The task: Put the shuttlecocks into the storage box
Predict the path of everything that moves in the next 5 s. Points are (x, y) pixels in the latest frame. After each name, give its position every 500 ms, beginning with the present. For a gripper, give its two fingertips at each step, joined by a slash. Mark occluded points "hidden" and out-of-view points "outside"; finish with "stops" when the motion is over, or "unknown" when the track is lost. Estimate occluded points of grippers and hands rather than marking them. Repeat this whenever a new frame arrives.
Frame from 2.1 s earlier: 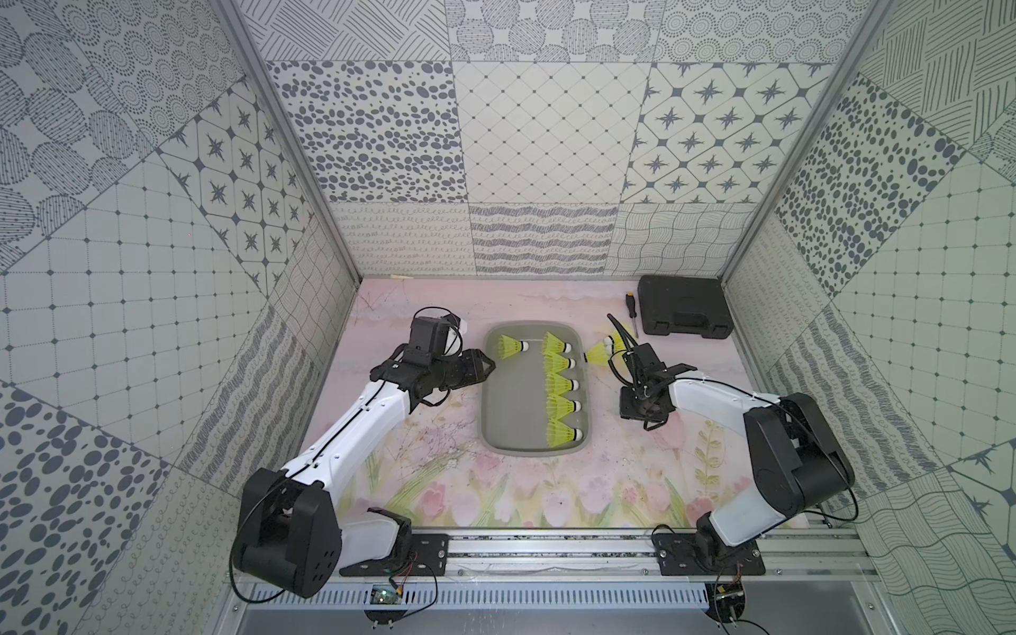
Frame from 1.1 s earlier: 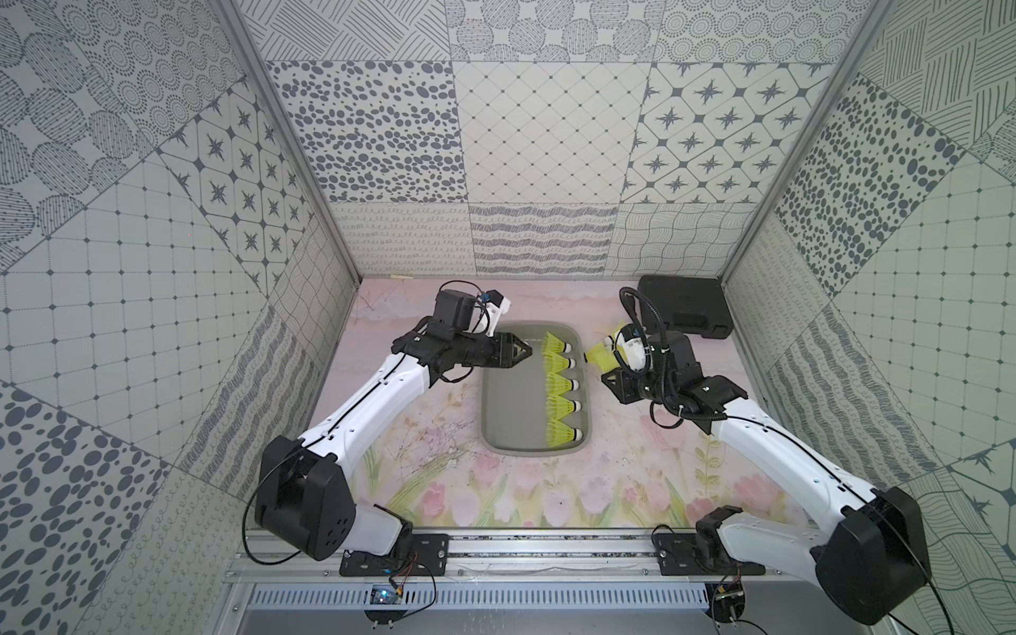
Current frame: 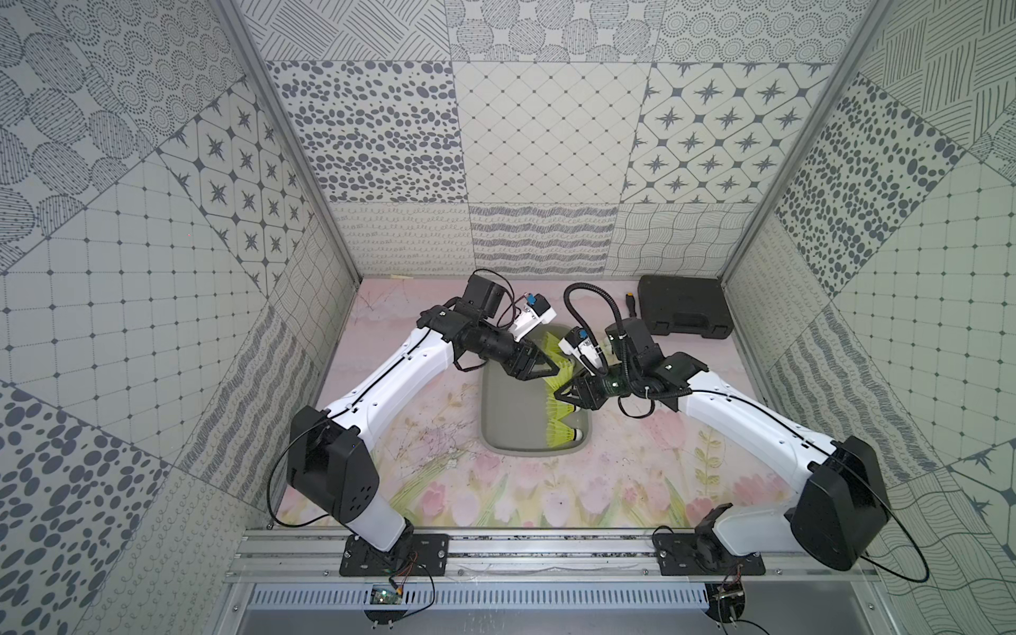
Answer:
yellow shuttlecock: (560, 378) (557, 378) (555, 380) (538, 383) (525, 376) (515, 371) stops
robot's left gripper: (547, 361)/(558, 372) (554, 371)/(556, 373) (553, 375)/(553, 375) (535, 373)/(536, 373) (523, 364)/(524, 364) (513, 362)/(513, 362) (509, 361)/(510, 361) (509, 353)/(509, 353) stops
robot's right gripper: (555, 397)/(560, 392) (553, 397)/(558, 393) (557, 395)/(575, 382) (587, 374)/(614, 365) (591, 371)/(619, 363) stops

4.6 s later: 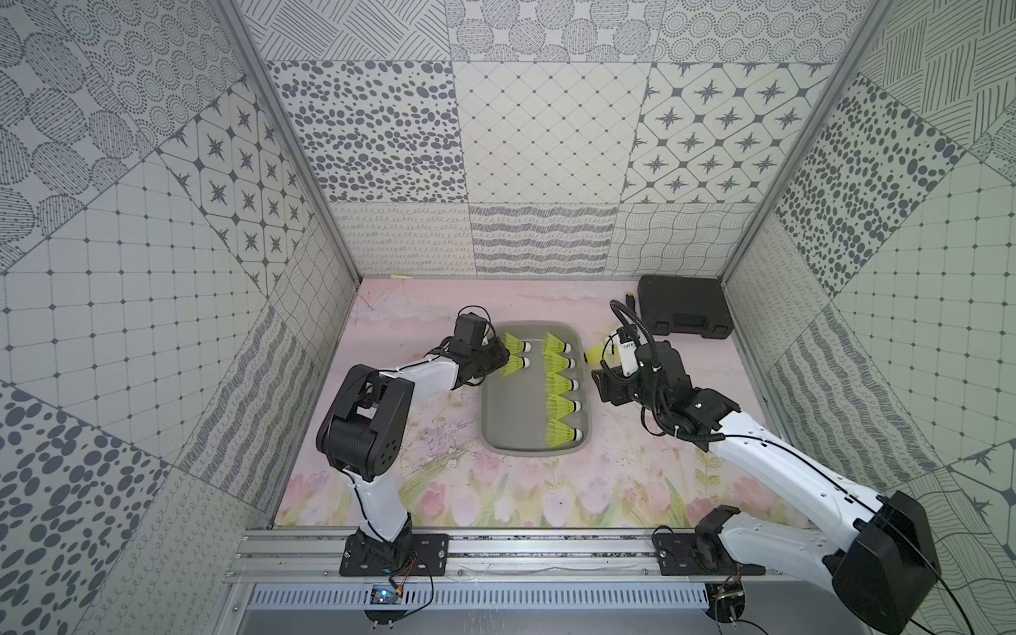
robot's left gripper: (504, 356)/(509, 353) (502, 354)/(511, 349) (489, 346)/(501, 341) (472, 352)/(485, 347) (470, 360)/(484, 356) (470, 362)/(484, 359) stops
robot's right gripper: (593, 373)/(622, 365) (593, 373)/(622, 367) (599, 368)/(622, 368) (603, 362)/(617, 366) (616, 348)/(631, 361) (617, 347)/(629, 364) (614, 339)/(623, 358) (617, 342)/(625, 360) (633, 353)/(638, 362) (639, 372)/(648, 380) (637, 406)/(649, 410)

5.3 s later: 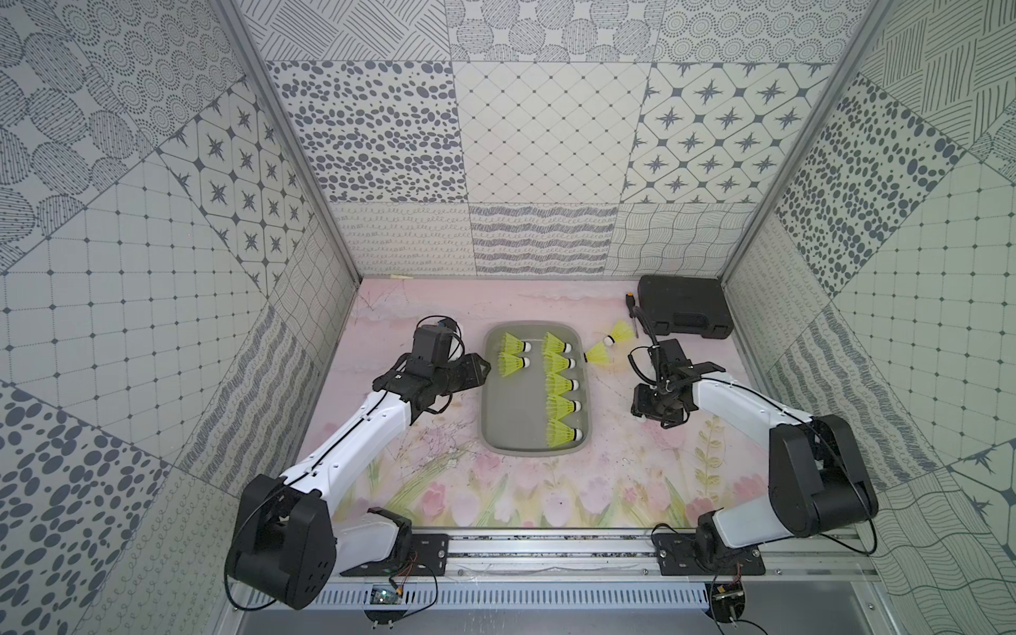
yellow shuttlecock: hidden hidden hidden (646, 379) (608, 365) (572, 371) (562, 375) (559, 379) (560, 382) stops
robot's left gripper: (475, 370)/(489, 366) (476, 371)/(489, 367) (477, 371)/(490, 367) (479, 369)/(492, 365) (516, 352)/(528, 353) (542, 354)/(553, 361) (547, 369)/(555, 376) (550, 379)/(555, 383) stops
robot's right gripper: (632, 411)/(652, 416) (639, 416)/(658, 423) (636, 413)/(653, 420) (643, 403)/(653, 406) (604, 383)/(612, 380) (566, 397)/(572, 391) (560, 398)/(565, 391) (559, 401)/(564, 395) (559, 403)/(564, 396) (559, 403)/(564, 396) (566, 393)/(583, 377)

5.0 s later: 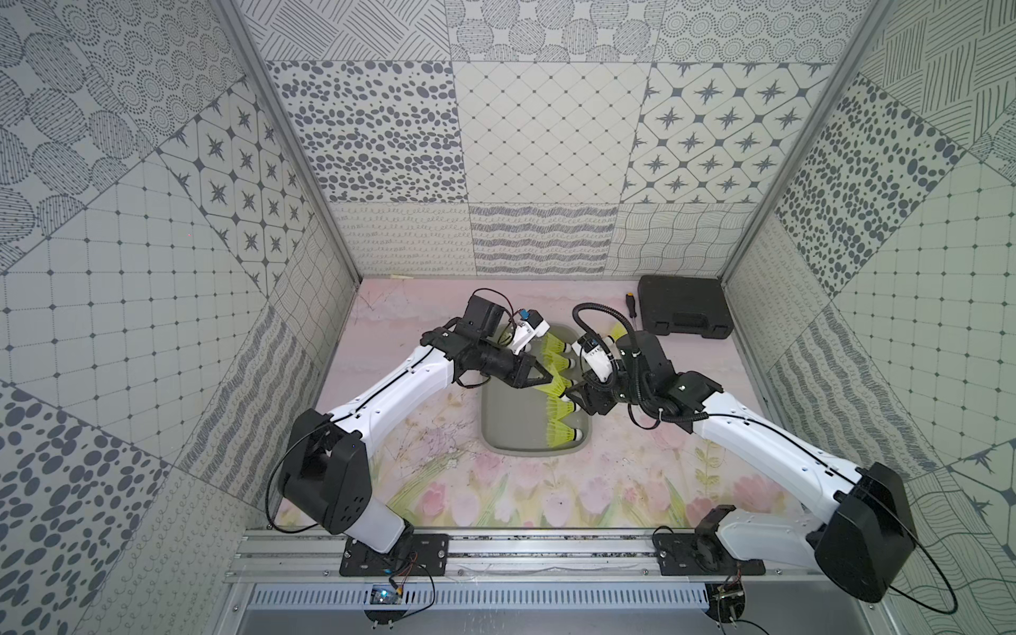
yellow shuttlecock: (554, 386) (534, 390) (522, 387) (515, 385) stops
robot's left gripper: (550, 379)/(551, 380) (530, 385)/(530, 385) (518, 383)/(519, 382) (512, 379)/(512, 379) (512, 378)/(512, 377) (512, 377)/(512, 377) (510, 380)/(510, 380) (508, 378)/(508, 378) (503, 381)/(508, 378) (502, 379)/(510, 375) (499, 374)/(511, 368)
robot's right gripper: (566, 393)/(583, 377) (586, 369)/(611, 355) (586, 368)/(612, 355) (587, 369)/(613, 357) stops

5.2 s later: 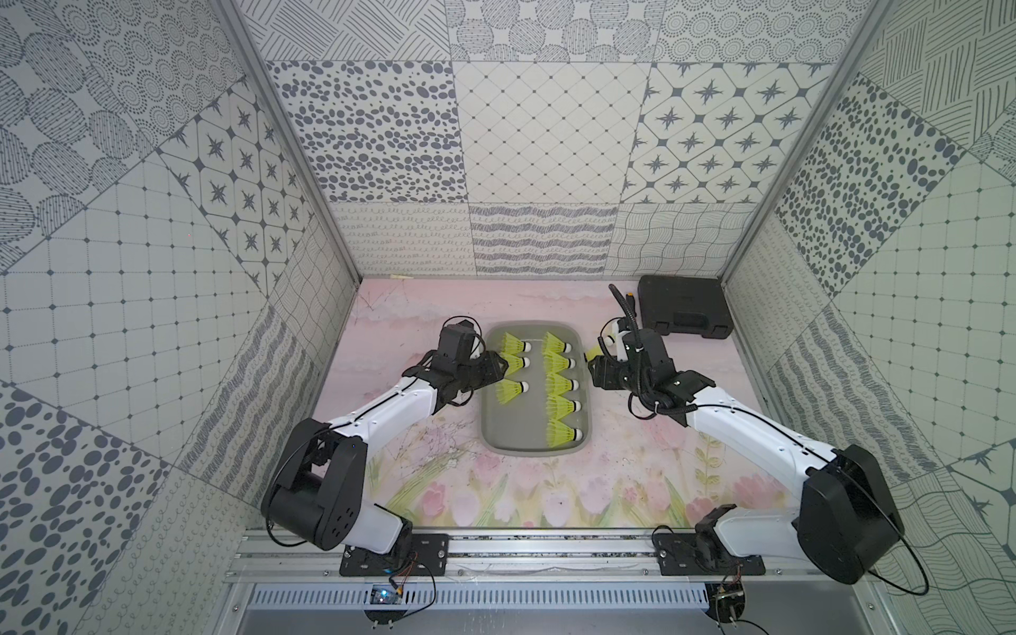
robot's left gripper: (494, 370)/(507, 365) (472, 359)/(488, 355) (469, 362)/(485, 358) (470, 363)/(486, 359) (472, 366)/(488, 362) (473, 366)/(488, 363) (476, 367)/(490, 364) (478, 371)/(493, 367) stops
robot's right gripper: (589, 364)/(614, 365) (595, 364)/(614, 375) (589, 354)/(605, 368) (592, 349)/(605, 367) (593, 346)/(603, 360) (616, 367)/(625, 376) (627, 385)/(639, 390) (625, 413)/(641, 416) (623, 413)/(648, 418) (627, 422)/(648, 429) (627, 420)/(644, 427)

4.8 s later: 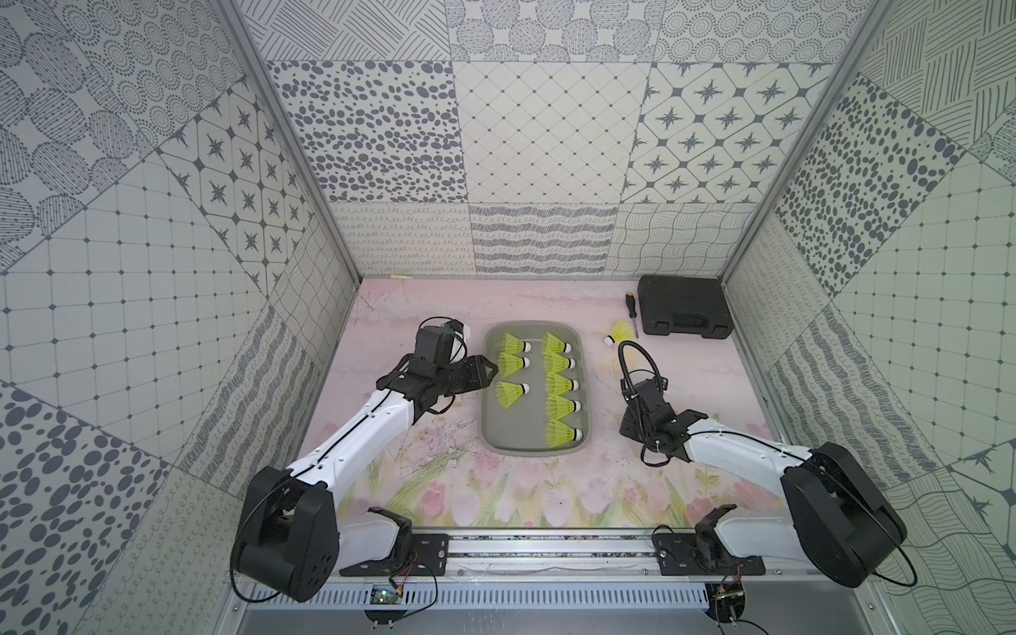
yellow shuttlecock: hidden hidden (629, 389) (589, 373) (562, 383) (555, 390) (554, 393) (552, 394) (546, 398) (532, 408) (520, 415)
robot's left gripper: (482, 373)/(496, 369) (482, 373)/(496, 369) (490, 371)/(502, 368) (523, 361)/(534, 361) (539, 368)/(549, 372) (547, 377)/(555, 381) (551, 389)/(555, 390) (552, 391)/(553, 391) (547, 389)/(547, 389) (532, 398)/(532, 398) (519, 410)/(519, 409)
robot's right gripper: (626, 420)/(644, 427) (631, 422)/(641, 426) (620, 405)/(630, 405) (588, 391)/(595, 385) (563, 402)/(569, 396) (556, 410)/(561, 403) (555, 412)/(560, 405) (556, 408)/(569, 393) (566, 395)/(585, 379) (573, 385)/(595, 371) (572, 385)/(594, 371)

